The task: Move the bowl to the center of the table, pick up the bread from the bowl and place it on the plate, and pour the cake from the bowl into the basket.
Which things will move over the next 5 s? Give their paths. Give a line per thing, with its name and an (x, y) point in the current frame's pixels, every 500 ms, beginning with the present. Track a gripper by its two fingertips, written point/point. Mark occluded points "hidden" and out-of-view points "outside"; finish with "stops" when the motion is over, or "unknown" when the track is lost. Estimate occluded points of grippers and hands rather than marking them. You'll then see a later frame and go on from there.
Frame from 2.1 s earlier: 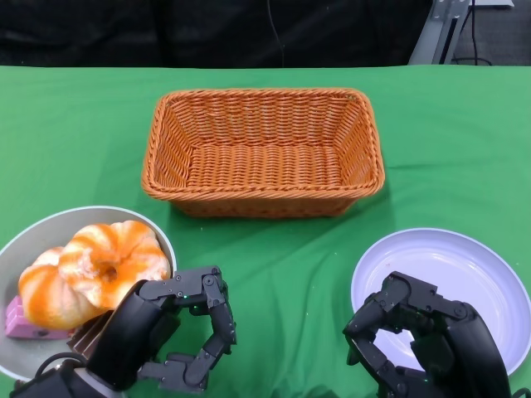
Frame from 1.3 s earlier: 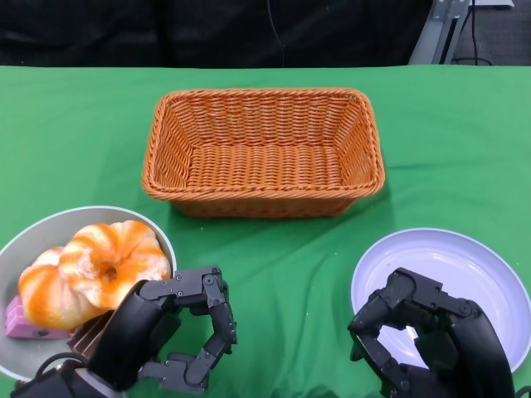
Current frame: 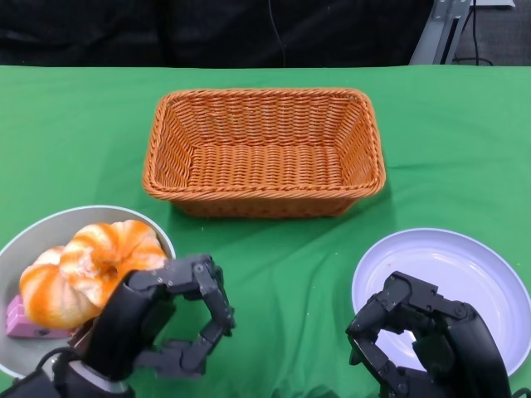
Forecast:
grey bowl: (80, 298) (80, 298) (80, 298) (80, 298) (80, 298) (81, 297) (86, 294) (105, 290) (145, 285) (175, 286) (209, 289)
ring-shaped striped bread: (114, 265) (114, 265) (114, 265) (114, 265) (114, 265) (115, 265) (120, 261) (140, 255) (174, 242) (201, 241) (228, 241)
round striped bread: (66, 288) (66, 288) (66, 288) (66, 288) (66, 288) (66, 287) (73, 284) (93, 282) (129, 282) (155, 285) (185, 292)
purple-pink cake slice: (38, 319) (38, 319) (38, 319) (38, 319) (38, 319) (39, 319) (46, 317) (64, 317) (102, 321) (128, 328) (164, 336)
chocolate cake slice: (96, 337) (96, 337) (96, 337) (96, 337) (96, 337) (97, 336) (104, 332) (123, 327) (161, 319) (187, 320) (221, 321)
salmon-pink cake slice: (135, 325) (135, 325) (135, 325) (135, 325) (135, 325) (136, 324) (143, 319) (164, 313) (203, 300) (229, 297) (258, 295)
left gripper: (222, 323)/(231, 327) (207, 261)/(221, 226) (122, 215)/(115, 165) (44, 179)/(25, 126) (6, 185)/(0, 173) (1, 195)/(0, 187) (4, 201)/(2, 190) (29, 200)/(20, 191) (68, 211)/(62, 201) (93, 219)/(89, 206) (122, 232)/(120, 217)

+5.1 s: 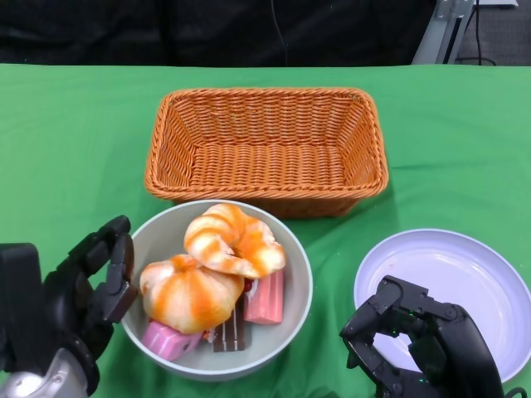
grey bowl: (216, 290) (236, 294) (257, 297) stops
ring-shaped striped bread: (234, 241) (250, 243) (270, 245) stops
round striped bread: (192, 294) (211, 299) (232, 303) stops
purple-pink cake slice: (172, 337) (197, 346) (220, 352) stops
chocolate cake slice: (228, 322) (251, 324) (275, 327) stops
salmon-pink cake slice: (264, 294) (284, 293) (305, 294) stops
left gripper: (128, 235)/(126, 219) (151, 245)/(153, 230) (176, 259)/(179, 240) (180, 258)/(169, 231) (154, 245)/(131, 199) (126, 227)/(117, 181) (102, 236)/(125, 228) (95, 235)/(119, 233) (100, 236)/(122, 234) (109, 238)/(129, 235) (117, 242)/(138, 239)
right gripper: (343, 337)/(348, 366) (343, 337)/(348, 366) (343, 337)/(348, 366) (343, 337)/(348, 366) (342, 337)/(348, 367) (345, 339)/(350, 370) (353, 336)/(358, 368) (363, 329)/(354, 321) (360, 330)/(339, 270) (341, 317)/(322, 228) (317, 289)/(305, 199)

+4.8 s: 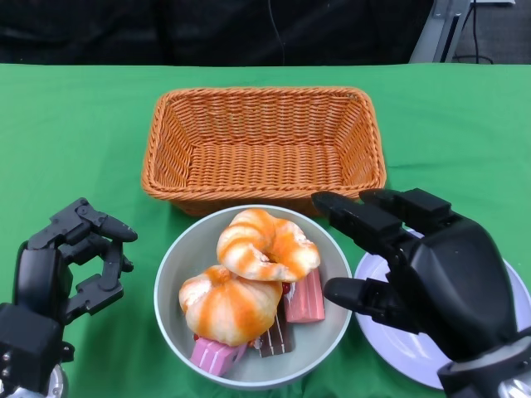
grey bowl: (255, 297) (255, 297) (255, 297) (255, 297) (255, 296) (254, 299) (252, 307) (250, 312) (250, 308) (256, 299) (258, 293)
ring-shaped striped bread: (268, 245) (268, 245) (268, 245) (268, 245) (264, 244) (259, 247) (253, 255) (250, 257) (252, 248) (256, 232) (262, 190)
round striped bread: (231, 303) (231, 303) (231, 303) (231, 303) (230, 303) (229, 307) (227, 317) (226, 323) (226, 317) (232, 305) (233, 294)
purple-pink cake slice: (218, 352) (218, 352) (218, 352) (218, 352) (220, 351) (220, 356) (217, 369) (216, 375) (220, 370) (227, 357) (226, 346)
chocolate cake slice: (274, 327) (274, 327) (274, 327) (274, 327) (274, 326) (274, 329) (273, 338) (271, 343) (273, 338) (277, 328) (277, 321)
salmon-pink cake slice: (304, 294) (304, 294) (304, 294) (304, 294) (303, 292) (301, 294) (300, 303) (299, 307) (299, 301) (303, 289) (304, 284)
left gripper: (116, 240)/(137, 237) (118, 245)/(139, 243) (121, 245)/(142, 243) (124, 245)/(145, 243) (129, 245)/(150, 243) (131, 245)/(153, 243) (132, 245)/(154, 242) (132, 245)/(154, 242) (131, 247)/(152, 244) (129, 251)/(151, 248) (127, 252)/(149, 249)
right gripper: (324, 289)/(312, 197) (307, 289)/(294, 203) (300, 293)/(285, 210) (288, 299)/(270, 222) (279, 288)/(262, 216) (273, 278)/(255, 216) (271, 273)/(248, 226) (270, 269)/(245, 231) (271, 262)/(250, 226) (275, 243)/(259, 212) (280, 207)/(266, 173)

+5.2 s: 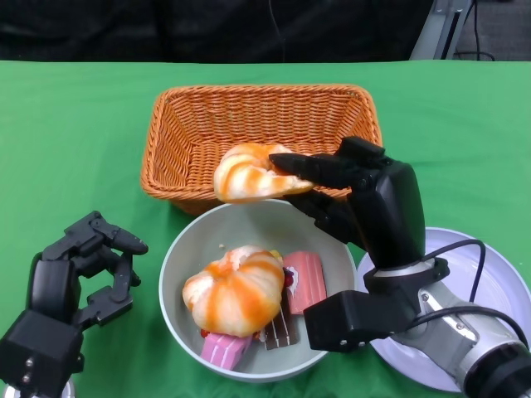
ring-shaped striped bread: (264, 173) (293, 173) (349, 188) (421, 219) (450, 241) (448, 255) (441, 258) (433, 271) (421, 284) (430, 289) (434, 294)
lavender plate: (446, 308) (446, 308) (446, 308) (446, 308) (446, 308) (446, 308) (445, 308) (442, 304) (439, 298) stops
left gripper: (126, 253)/(148, 250) (123, 251)/(144, 247) (118, 247)/(138, 244) (112, 246)/(131, 244) stops
right gripper: (281, 193)/(269, 158) (309, 200)/(300, 166) (359, 217)/(364, 185) (428, 244)/(433, 216) (458, 263)/(456, 238) (459, 277)/(449, 253) (454, 280)/(441, 256) (448, 305)/(430, 274) (436, 342)/(417, 289) (427, 328)/(419, 264) (422, 303)/(420, 233)

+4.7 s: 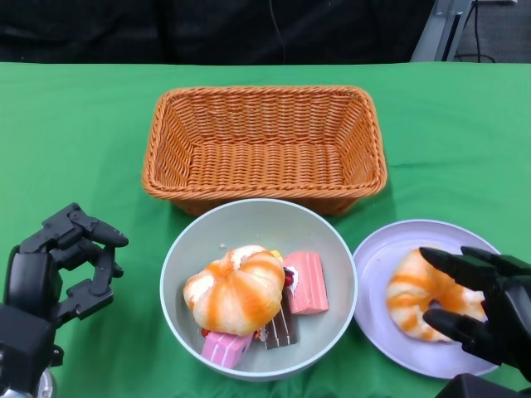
round striped bread: (234, 290) (234, 290) (234, 290) (234, 290) (234, 290) (234, 290) (233, 290) (231, 291) (229, 292) (225, 291) (221, 276)
left gripper: (109, 245)/(129, 242) (110, 246)/(130, 243) (112, 246)/(131, 244) (115, 247)/(134, 245) (120, 248)/(139, 245) (124, 247)/(144, 245) (126, 245)/(145, 241) (124, 242)/(141, 238) stops
right gripper: (423, 315)/(419, 250) (412, 299)/(409, 226) (367, 297)/(352, 219) (330, 299)/(302, 220) (310, 306)/(276, 230) (290, 313)/(251, 240) (272, 317)/(236, 248) (265, 316)/(227, 251) (259, 317)/(220, 258) (255, 315)/(216, 264) (257, 300)/(218, 252)

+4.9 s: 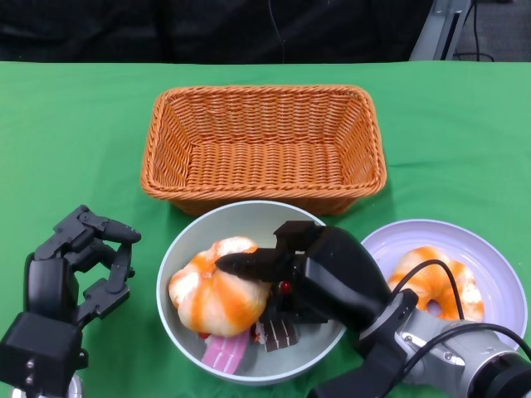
ring-shaped striped bread: (436, 294) (436, 294) (436, 294) (436, 294) (436, 294) (436, 295) (434, 300) (431, 303) (432, 305) (434, 306) (429, 309)
round striped bread: (220, 286) (227, 235) (269, 211) (351, 211) (417, 231) (473, 249) (463, 257) (456, 261) (452, 260) (447, 257) (444, 259)
left gripper: (125, 242)/(141, 238) (124, 245)/(139, 240) (118, 243)/(136, 240) (109, 242)/(129, 239) (105, 243)/(125, 239) (101, 243)/(121, 239) (100, 244)/(119, 240) stops
right gripper: (255, 309)/(215, 263) (265, 265)/(231, 210) (307, 246)/(280, 182) (377, 250)/(361, 187) (439, 269)/(427, 208) (492, 285)/(484, 228) (482, 292)/(472, 236) (477, 296)/(464, 241) (476, 291)/(460, 239) (476, 281)/(458, 231) (464, 289)/(458, 227)

